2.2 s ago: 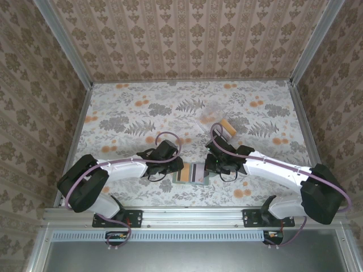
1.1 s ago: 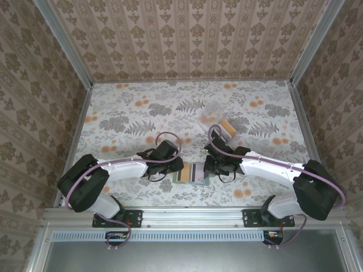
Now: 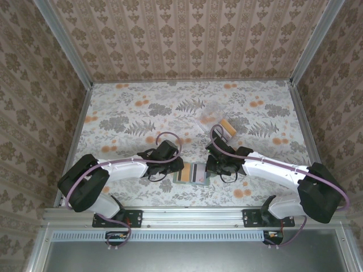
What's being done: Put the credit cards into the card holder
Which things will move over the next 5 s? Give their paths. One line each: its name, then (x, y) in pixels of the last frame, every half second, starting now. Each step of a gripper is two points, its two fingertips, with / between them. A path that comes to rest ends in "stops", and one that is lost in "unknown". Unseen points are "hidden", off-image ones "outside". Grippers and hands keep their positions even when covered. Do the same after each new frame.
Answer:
black credit card: (207, 169) (205, 169) (205, 169) (205, 169) (203, 165) (198, 162) (194, 163) (195, 166) (196, 169) (194, 170) (192, 171)
robot's left gripper: (174, 167)/(181, 165) (174, 167)/(181, 165) (174, 167)/(181, 165) (174, 167)/(181, 165) (175, 167)/(181, 165) (175, 167)/(181, 165) (171, 169)/(178, 166) (164, 168)/(174, 165) (168, 171)/(176, 168) (169, 170)/(177, 168) (171, 170)/(176, 169)
robot's right gripper: (210, 168)/(211, 168) (208, 168)/(209, 168) (210, 167)/(210, 167) (209, 168)/(210, 168) (206, 164)/(206, 164) (200, 161)/(200, 161) (195, 163)/(195, 163) (199, 168)/(199, 168) (197, 169)/(197, 169) (196, 172)/(196, 172) (195, 174)/(195, 175)

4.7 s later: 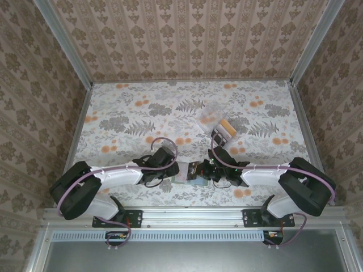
black credit card: (193, 171) (192, 171) (191, 172) (189, 170) (187, 169) (190, 172) (185, 172) stops
robot's right gripper: (195, 172)/(196, 172) (194, 175)/(194, 176) (195, 173)/(195, 173) (193, 171)/(193, 172) (191, 170)/(191, 171) (194, 173)/(194, 173) (189, 173)/(189, 173) (187, 174)/(190, 175) (189, 176)/(190, 177) (187, 176)/(189, 177) (197, 175)/(200, 176)

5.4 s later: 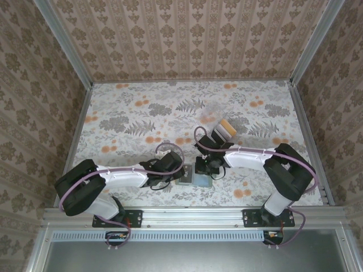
green card holder with clear sleeves: (193, 175) (195, 173) (197, 171) (193, 169) (187, 167) stops
black credit card: (185, 174) (187, 172) (188, 170) (185, 168) (178, 166) stops
clear plastic box of cards: (218, 127) (218, 127) (218, 127) (218, 127) (218, 127) (218, 127) (218, 127) (207, 130) (203, 131) stops
orange credit card with black stripe: (228, 128) (228, 128) (228, 128) (228, 128) (228, 128) (228, 128) (228, 128) (215, 132) (211, 134) stops
robot's left gripper: (176, 172)/(181, 170) (172, 171)/(177, 169) (172, 167)/(178, 165) (173, 165)/(178, 164) (169, 159)/(174, 157) (172, 148)/(182, 145) (176, 147)/(186, 144) stops
robot's right gripper: (198, 171)/(200, 172) (202, 167)/(206, 167) (217, 168)/(221, 168) (221, 171)/(224, 171) (209, 168)/(213, 169) (228, 124)/(239, 127) (227, 119)/(238, 124) (213, 123)/(222, 127) (211, 127)/(222, 128) (209, 130)/(221, 127) (209, 132)/(221, 129)

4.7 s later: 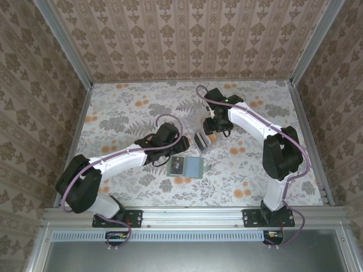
orange credit card with black stripe: (210, 134) (211, 134) (212, 133) (214, 133) (216, 132) (216, 130) (215, 131) (210, 135) (200, 138) (195, 135) (193, 133)
robot's left gripper: (175, 146)/(185, 143) (175, 147)/(185, 143) (175, 147)/(186, 143) (175, 146)/(186, 143) (175, 147)/(186, 144) (175, 147)/(186, 144) (174, 143)/(184, 139) (176, 141)/(185, 137) (182, 139)/(189, 133) (185, 137)/(189, 133) (188, 134)/(190, 131)
robot's right gripper: (209, 132)/(221, 129) (210, 132)/(222, 128) (212, 131)/(221, 127) (214, 129)/(219, 127) (215, 128)/(217, 127) (215, 126)/(216, 126) (220, 123)/(220, 123) (213, 131)/(213, 131) (201, 137)/(201, 137) (195, 138)/(195, 138) (197, 131)/(197, 131)

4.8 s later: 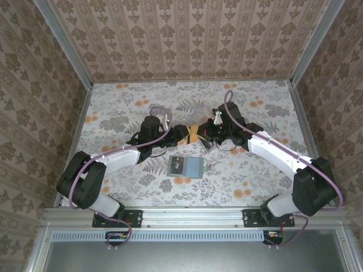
orange credit card with black stripe: (192, 134) (193, 133) (193, 132) (185, 150) (183, 161) stops
robot's left gripper: (186, 136)/(190, 132) (188, 132)/(189, 131) (188, 131)/(188, 131) (179, 149)/(179, 149) (178, 160)/(178, 160) (180, 162)/(180, 162) (181, 162)/(181, 162) (178, 161)/(178, 161) stops
robot's right gripper: (196, 133)/(197, 133) (198, 130)/(198, 130) (198, 132)/(201, 135) (195, 155)/(198, 156) (202, 164)/(203, 164) (205, 169)/(205, 169) (205, 169)/(205, 169) (204, 168)/(205, 168) (204, 166)/(205, 167) (205, 165)/(207, 165) (196, 162)/(197, 162)

